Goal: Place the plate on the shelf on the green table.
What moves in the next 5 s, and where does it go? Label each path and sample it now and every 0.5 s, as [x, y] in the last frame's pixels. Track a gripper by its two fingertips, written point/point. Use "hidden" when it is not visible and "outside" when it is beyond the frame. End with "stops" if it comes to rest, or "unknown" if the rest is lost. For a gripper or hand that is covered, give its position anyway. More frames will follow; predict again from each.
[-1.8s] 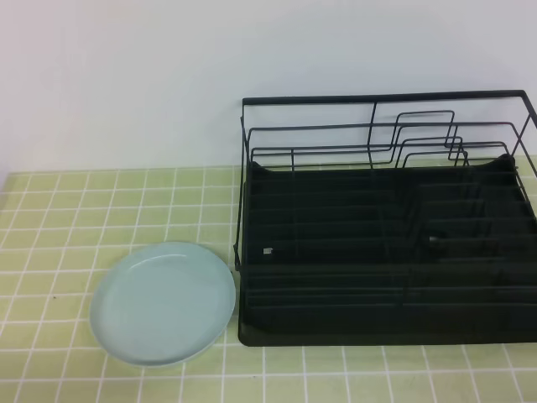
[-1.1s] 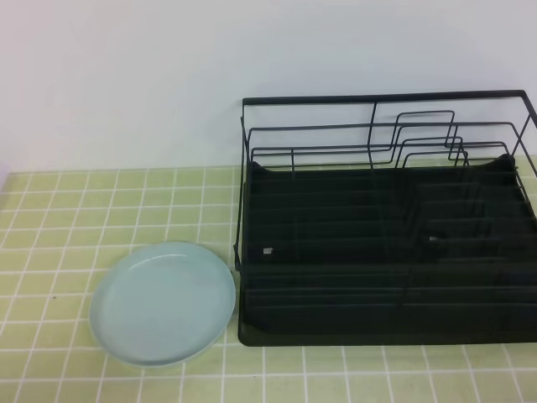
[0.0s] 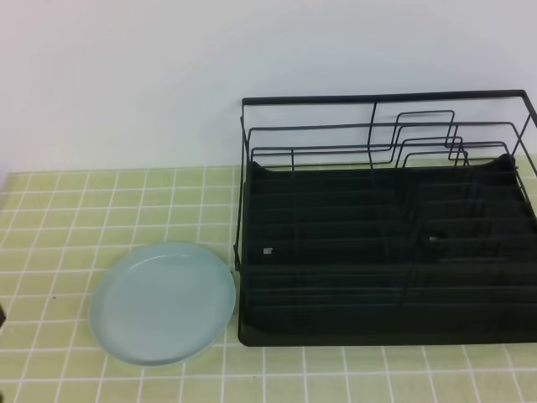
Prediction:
light blue plate: [162, 304] [162, 304] [162, 304] [162, 304] [162, 304] [167, 302] [119, 248] [178, 154] [319, 195] [366, 208] [405, 218]
left gripper: outside outside [101, 286]/[96, 307] [118, 262]/[113, 289] [124, 267]/[116, 295] [124, 271]/[106, 299] [71, 218]/[52, 239] [96, 146]/[84, 159] [220, 163]/[207, 174] [271, 177]/[257, 189] [316, 190]/[300, 202]
right gripper: outside outside outside outside outside outside outside outside [505, 245]/[503, 277] [508, 228]/[510, 253] [511, 209]/[516, 227]

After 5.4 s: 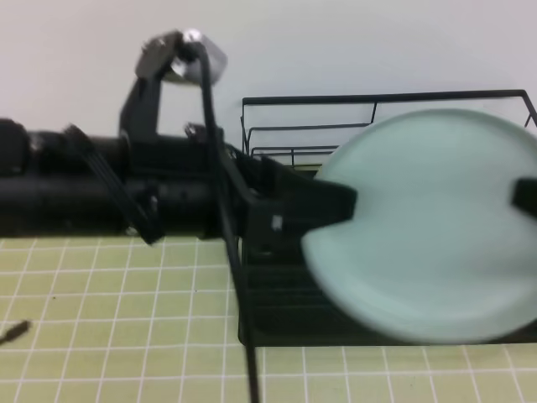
light blue plate: [439, 226] [523, 96] [478, 96] [474, 121] [469, 110] [464, 100] [462, 105] [460, 133] [455, 156] [450, 173] [446, 176]
left gripper: [355, 201]/[337, 213] [306, 171]/[300, 188] [198, 163]/[195, 176] [194, 167]/[192, 180] [193, 167]/[190, 180] [191, 166]/[189, 180] [190, 166]/[188, 180] [190, 166]/[188, 180] [190, 167]/[188, 180] [190, 168]/[187, 182] [174, 179]/[171, 202]
right gripper: [514, 192]/[522, 205] outside [513, 59]/[522, 37] [492, 80]/[497, 61] [488, 71]/[493, 52] [483, 63]/[489, 43] [482, 68]/[486, 48] [478, 95]/[482, 76] [467, 119]/[473, 99] [468, 116]/[474, 93] [492, 46]/[498, 24]

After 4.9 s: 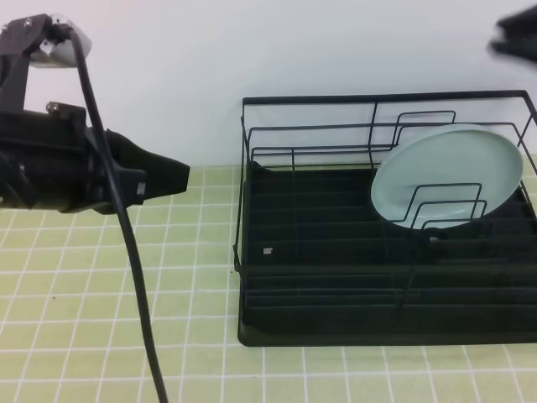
left gripper: [189, 171]/[185, 186] [117, 212]/[112, 269] [45, 253]/[39, 353] [51, 260]/[45, 351] [43, 265]/[41, 356] [3, 272]/[16, 380] outside outside outside outside outside

